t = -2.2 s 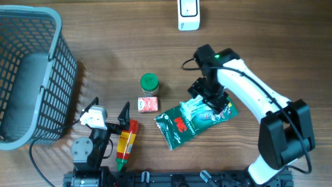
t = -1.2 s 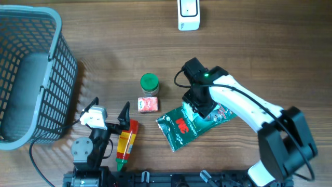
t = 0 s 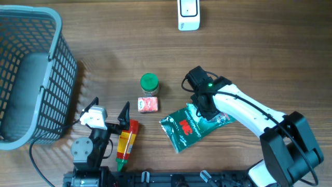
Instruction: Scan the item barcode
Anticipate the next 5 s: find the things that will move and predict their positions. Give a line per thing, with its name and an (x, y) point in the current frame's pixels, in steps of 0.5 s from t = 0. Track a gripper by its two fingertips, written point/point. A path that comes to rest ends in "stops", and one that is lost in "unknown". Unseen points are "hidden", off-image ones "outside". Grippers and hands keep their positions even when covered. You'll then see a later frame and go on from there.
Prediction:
small light teal packet: (200, 111) (196, 106) (174, 106) (165, 115) (164, 113) (166, 107) (160, 106) (160, 102) (171, 83) (184, 60) (197, 37)
green 3M gloves package: (198, 122) (199, 115) stops
robot's right gripper: (202, 107)/(204, 110) (193, 100)/(194, 101) (175, 107)/(176, 107) (168, 117)/(169, 118) (158, 99)/(158, 100) (168, 104)/(168, 105) (163, 107)/(164, 108) (162, 102)/(163, 103) (161, 98)/(162, 99) (178, 82)/(178, 82) (197, 45)/(198, 46)

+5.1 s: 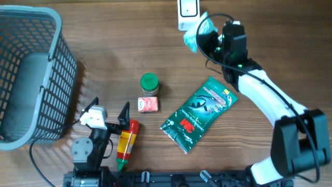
small light teal packet: (199, 33) (214, 20) (250, 32) (286, 44) (301, 54) (316, 65) (328, 73) stops
robot's right gripper: (199, 35)/(199, 36) (192, 1)/(193, 2) (201, 10)/(202, 10) (300, 41)/(301, 42) (331, 58)/outside outside/(322, 23) (169, 37)/(190, 55) (148, 63)/(164, 84) (144, 67)/(159, 88) (145, 70)/(159, 90) (140, 72)/(154, 89)

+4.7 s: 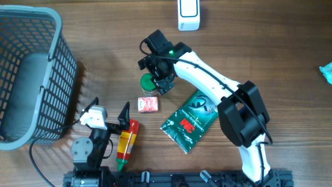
small jar with green lid: (149, 84) (148, 84) (151, 89) (155, 90) (155, 90) (155, 90) (159, 88) (161, 86) stops
robot's right gripper: (142, 70)/(156, 90) (141, 74)/(156, 90) (146, 77)/(163, 83) (151, 66)/(171, 82) (151, 76)/(162, 98) (147, 83)/(157, 101) (148, 90)/(163, 97) (152, 93)/(174, 84) (146, 68)/(173, 65) (150, 70)/(175, 70) (149, 83)/(171, 83)

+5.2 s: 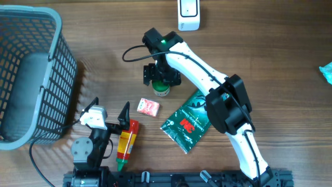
small jar with green lid: (161, 85) (159, 86) (161, 86) (172, 91) (169, 95) (183, 130) hidden hidden hidden hidden hidden
robot's right gripper: (148, 85)/(169, 85) (149, 90)/(167, 92) (153, 88)/(169, 89) (163, 95)/(179, 94) (157, 99)/(173, 97) (172, 136)/(188, 134) (179, 152)/(196, 145) (165, 84)/(185, 81) (171, 41)/(192, 39) (174, 15)/(193, 15) (185, 10)/(201, 10)

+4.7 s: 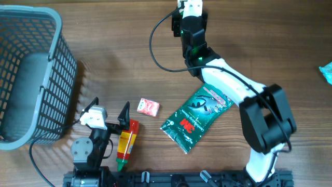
green 3M gloves package: (199, 115) (199, 115) (199, 115) (199, 115) (199, 115) (199, 115) (199, 115) (199, 115) (199, 115) (197, 114) (193, 112)
small jar with green lid: hidden hidden (193, 3) hidden hidden hidden (322, 58) (322, 54) stops
robot's right gripper: (178, 8)/(197, 7) (185, 7)/(201, 7) outside (220, 0)/(236, 4) (301, 25)/(314, 35) (306, 52)/(318, 65) (322, 36)/outside (284, 8)/(297, 36) (188, 83)/(210, 95) (187, 99)/(205, 108) (191, 104)/(191, 104)

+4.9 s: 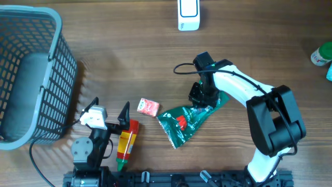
green 3M gloves package: (193, 114) (190, 105) (197, 103) (200, 102) (200, 102) (200, 102) (200, 102) (200, 102) (196, 104) (193, 106) (190, 108)
robot's right gripper: (195, 106)/(195, 107) (190, 96)/(191, 96) (174, 93)/(196, 85) (176, 97)/(199, 93) (182, 96)/(192, 94) (191, 86)/(194, 86) (194, 83)/(194, 83) (194, 85)/(194, 85) (191, 90)/(192, 90) (169, 104)/(169, 104) (172, 111)/(191, 102)

